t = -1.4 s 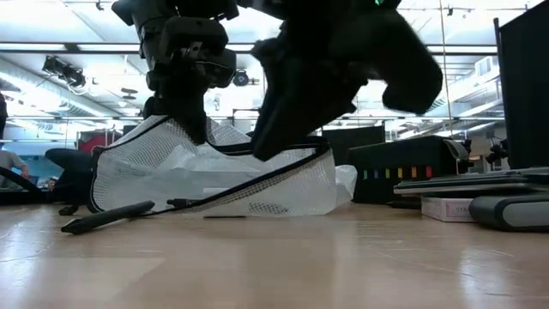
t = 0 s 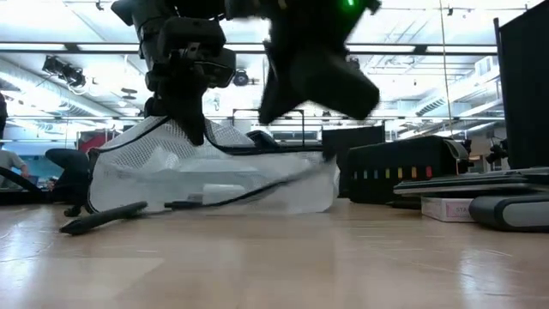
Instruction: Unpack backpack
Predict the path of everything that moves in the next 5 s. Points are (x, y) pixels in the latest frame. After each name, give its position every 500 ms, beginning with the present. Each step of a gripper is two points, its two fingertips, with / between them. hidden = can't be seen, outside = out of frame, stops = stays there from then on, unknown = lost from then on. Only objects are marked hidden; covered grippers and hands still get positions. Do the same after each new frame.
white mesh zipper pouch: (211, 171) (210, 171) (209, 171) (208, 172) (209, 172) (210, 171) (215, 156) (221, 146) (226, 152) (228, 161) (226, 163)
black pen with white logo: (104, 217) (103, 217) (102, 218) (101, 218) (102, 218) (102, 218) (133, 216) (165, 215) (178, 218) (179, 218) (189, 217)
slim black pen: (208, 205) (206, 205) (205, 206) (204, 206) (206, 206) (206, 205) hidden hidden hidden (178, 206) (181, 207)
white plug charger: (223, 198) (222, 199) (221, 201) (220, 202) (223, 202) (223, 201) (187, 197) (164, 196) (169, 198) stops
robot's left gripper: (199, 146)/(199, 146) (196, 147)/(196, 147) (195, 147)/(195, 147) (196, 146)/(196, 146) (198, 146)/(198, 146) (199, 145)/(199, 145) (192, 147)/(192, 147) (191, 143)/(191, 143) (200, 129)/(200, 129) stops
robot's right gripper: (263, 122)/(263, 122) (291, 114)/(291, 114) (319, 63)/(315, 60) (339, 72)/(334, 74) (318, 173)/(302, 143) (300, 177)/(297, 166) (278, 102)/(278, 102) (280, 68)/(280, 68) (297, 95)/(297, 93) (308, 80)/(301, 63) (305, 195)/(288, 168)

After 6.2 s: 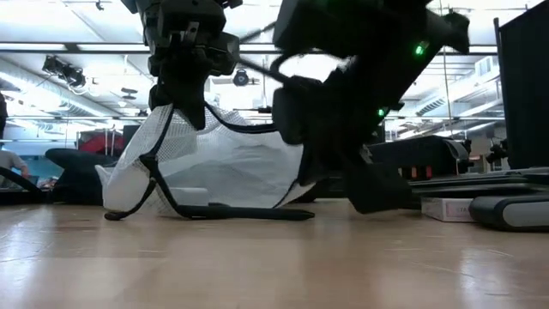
white mesh zipper pouch: (213, 163) (218, 148) (237, 148) (246, 150) (244, 147) (242, 139) (240, 131) (251, 121) (262, 112) (244, 151) (233, 175)
black pen with white logo: (245, 213) (222, 207) (260, 215) (280, 219) (273, 220) (260, 221) (246, 223) (250, 232) (254, 241) stops
slim black pen: (196, 207) hidden (219, 206) (218, 206) (217, 206) hidden hidden hidden hidden hidden (211, 207)
white plug charger: (186, 201) (187, 193) (206, 198) (215, 201) (211, 199) (202, 194) (194, 189) (215, 185) (236, 182) (234, 194) (233, 202)
pink playing card box: (459, 209) (459, 209) (459, 209) (459, 209) (452, 209) (436, 210) (419, 211) stops
flat gray calculator: (474, 183) (474, 183) (474, 183) (475, 183) (482, 184) (494, 186) (506, 188) stops
robot's left gripper: (201, 130)/(201, 130) (196, 129)/(196, 129) (213, 96)/(213, 96) (213, 97)/(213, 97) (209, 97)/(209, 97) (208, 97)/(208, 97) (202, 94)/(202, 94) (231, 48)/(231, 48) (231, 33)/(231, 33) (234, 35)/(234, 35) (198, 31)/(198, 31)
robot's right gripper: (302, 182)/(301, 182) (280, 102)/(280, 102) (277, 69)/(277, 69) (354, 161)/(336, 149) (356, 214)/(322, 190) (317, 183)/(317, 182) (298, 99)/(298, 99) (292, 70)/(292, 70) outside outside (300, 3)/(300, 3)

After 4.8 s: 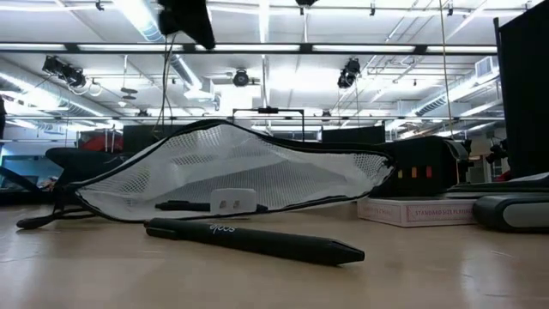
white mesh zipper pouch: (233, 174) (233, 175) (233, 175) (233, 175) (233, 175) (241, 174) (262, 173) (282, 171) (292, 173) (291, 166) (284, 147)
slim black pen: (211, 207) (211, 207) (211, 207) (211, 207) (211, 207) (217, 207) (232, 207) (246, 207) (254, 207) (261, 205) (278, 202)
white plug charger: (233, 202) (233, 202) (233, 202) (233, 202) (233, 202) (240, 202) (256, 202) (272, 202) (283, 202) (293, 201) (306, 197)
robot's left gripper: (214, 50)/(214, 50) (135, 76)/(135, 76) (87, 147)/(87, 147) (18, 150)/(17, 151) (75, 144)/(22, 175) (103, 169)/(56, 211) (139, 164)/(110, 205) (138, 192)/(138, 193) (136, 200)/(126, 212) (183, 180)/(165, 209) (213, 175)/(213, 175)
robot's right gripper: outside (300, 4)/(300, 4) (298, 5)/(297, 5) (293, 13)/(292, 13) (294, 10)/(294, 11) (294, 11)/(294, 11) (294, 11)/(293, 11) (294, 10)/(294, 10) (295, 10)/(294, 10) (295, 10)/(294, 10) (298, 5)/(298, 5)

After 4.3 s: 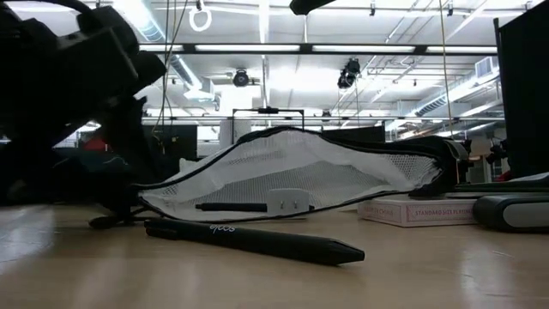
white mesh zipper pouch: (293, 174) (287, 155) (280, 135) (273, 116) (269, 111) (247, 93) (224, 86) (221, 102) (215, 106) (205, 93) (183, 87)
slim black pen: (255, 207) (271, 203) (288, 200) (305, 197) (301, 193) (282, 187) (263, 187) (266, 194) (262, 196) (247, 191) (217, 190)
white plug charger: (287, 203) (301, 199) (314, 195) (328, 191) (324, 189) (314, 184) (300, 181) (283, 187) (269, 189) (259, 184) (227, 181)
robot's left gripper: (162, 189)/(139, 218) (202, 186)/(202, 187) (234, 92)/(234, 92) (233, 28)/(233, 28) (230, 25)/(230, 25) outside outside outside (150, 23)/(150, 23) outside outside
robot's right gripper: (295, 10)/(294, 10) (295, 9)/(294, 10) outside (410, 46)/(385, 42) (407, 159)/(378, 134) (353, 110)/(352, 110) outside outside (305, 17)/(305, 17) outside outside

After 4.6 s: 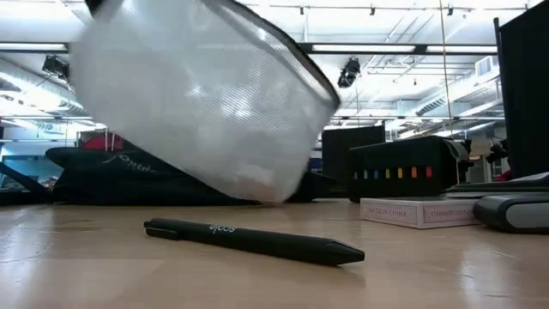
white mesh zipper pouch: (203, 90) (178, 86) (152, 83) (127, 79) (140, 81) (203, 89) (221, 112) (208, 124) (212, 123) (217, 122) (217, 122)
slim black pen: (244, 191) (210, 190) (176, 189) (142, 189) (157, 190) (262, 162) (286, 182) (260, 208) (263, 208) stops
white plug charger: (256, 183) (220, 181) (183, 178) (146, 176) (164, 177) (278, 138) (302, 161) (274, 192) (278, 191) stops
robot's left gripper: outside outside outside outside outside (158, 6)/(158, 6) (153, 66)/(153, 66) stops
robot's right gripper: outside outside (277, 72)/(269, 73) (231, 122)/(225, 108) (232, 119)/(232, 119) (310, 32)/(310, 32) (309, 71)/(309, 71) (302, 99)/(301, 99) (316, 89)/(308, 88) (340, 45)/(325, 49) outside

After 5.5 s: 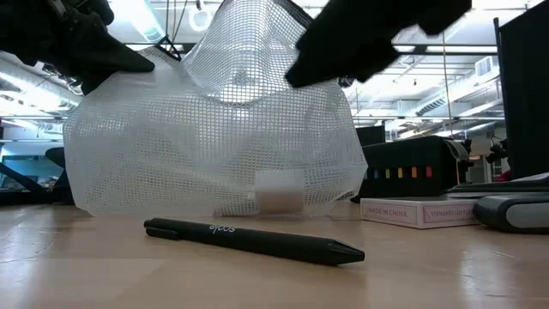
black pen with white logo: (254, 241) (254, 241) (254, 241) (233, 243) (221, 214) hidden (243, 161) (243, 165) stops
black and gray stapler: (517, 214) (517, 214) (517, 214) (517, 214) (517, 214) (517, 214) (517, 214) (517, 214) (517, 214) (519, 211) (525, 201)
robot's right gripper: (298, 59)/(289, 81) (331, 145)/(319, 147) (256, 159)/(264, 168) (284, 297)/(288, 284) (294, 219)/(294, 219) outside (267, 16)/(267, 16) outside (515, 10)/(492, 28) outside outside

